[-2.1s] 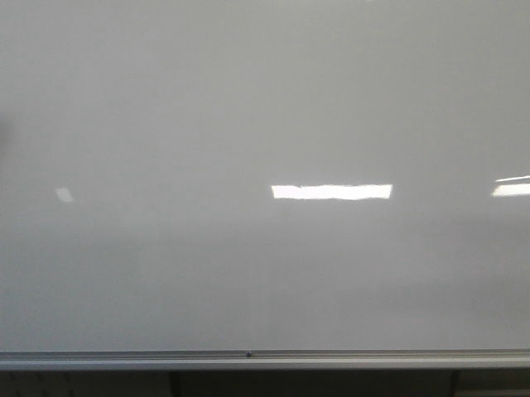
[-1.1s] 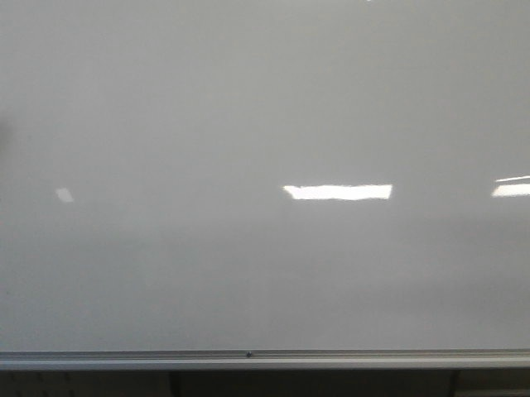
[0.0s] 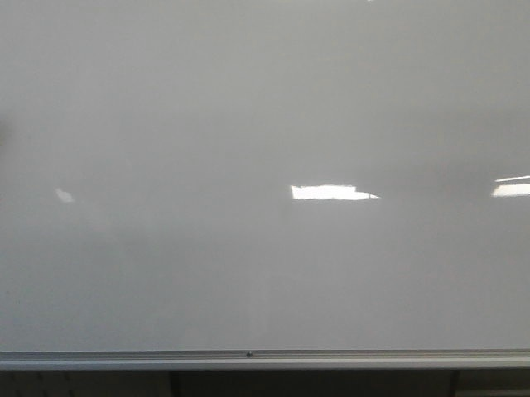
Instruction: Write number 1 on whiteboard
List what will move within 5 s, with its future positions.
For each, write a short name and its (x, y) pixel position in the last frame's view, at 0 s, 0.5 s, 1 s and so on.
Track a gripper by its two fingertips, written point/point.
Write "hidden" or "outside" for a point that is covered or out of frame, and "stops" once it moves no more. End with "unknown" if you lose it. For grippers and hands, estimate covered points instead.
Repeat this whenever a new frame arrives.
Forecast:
white marker with black tip and taped end: hidden hidden hidden hidden hidden hidden hidden hidden (47, 99) (119, 92) (148, 94)
left gripper: outside outside outside outside outside outside outside outside (30, 176)/(40, 159) (81, 195)/(102, 170) (105, 211)/(129, 183)

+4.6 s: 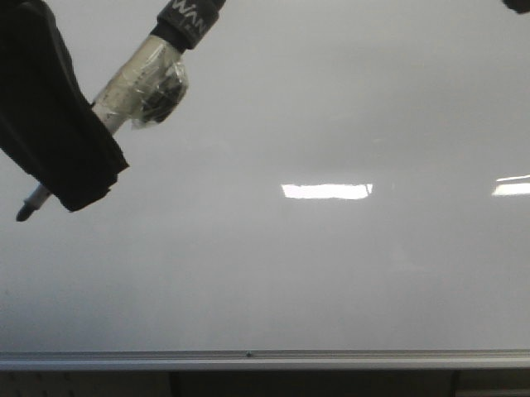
white marker with black tip and taped end: (132, 91) (152, 95) (169, 97) (174, 96) (222, 98) (398, 49) (479, 20) (467, 38) (456, 57) (450, 90) (451, 90)
left gripper: (91, 198)/(114, 172) (108, 214)/(133, 185) (123, 226)/(150, 196) (127, 222)/(155, 190) (140, 205)/(170, 171) (147, 127)/(166, 103) (106, 73)/(116, 55) outside outside outside outside
right gripper: outside outside (223, 1)/(224, 53) (196, 7)/(219, 38) (229, 19)/(256, 42) (388, 0)/(397, 8) outside outside (455, 15)/(462, 26) (447, 44)/(454, 55) (443, 41)/(451, 51)

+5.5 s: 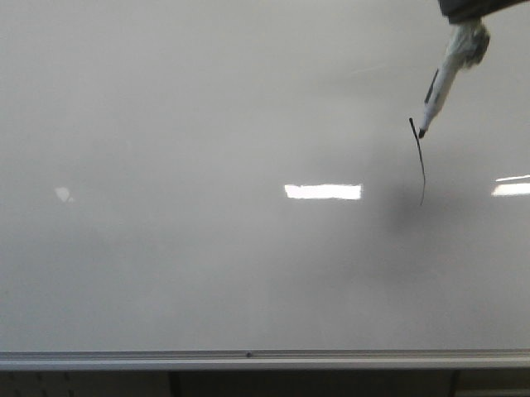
white marker with black tip and taped end: (455, 61) (461, 40) (463, 31) (463, 31) (463, 31) (463, 31) (453, 35) (394, 41) (284, 1) (243, 0) (222, 0)
left gripper: outside outside outside outside outside outside outside (35, 55)/(30, 33) (215, 66)/(191, 72) (268, 29)/(222, 60) (286, 16)/(251, 51)

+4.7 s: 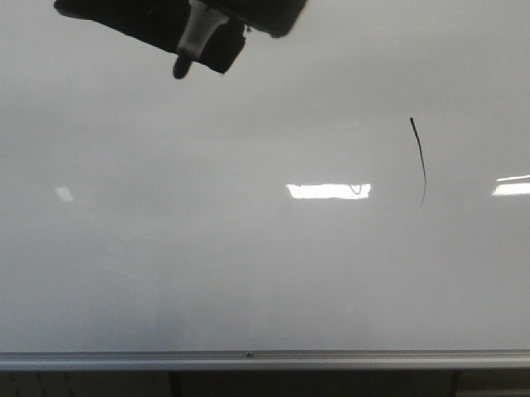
white marker with black tip and taped end: (225, 0) (220, 0) (210, 0) (76, 5) hidden hidden hidden hidden hidden hidden hidden
left gripper: (290, 12)/(234, 55) (283, 18)/(263, 48) (272, 29)/(249, 54) (118, 37)/(103, 49) outside outside outside outside outside outside outside

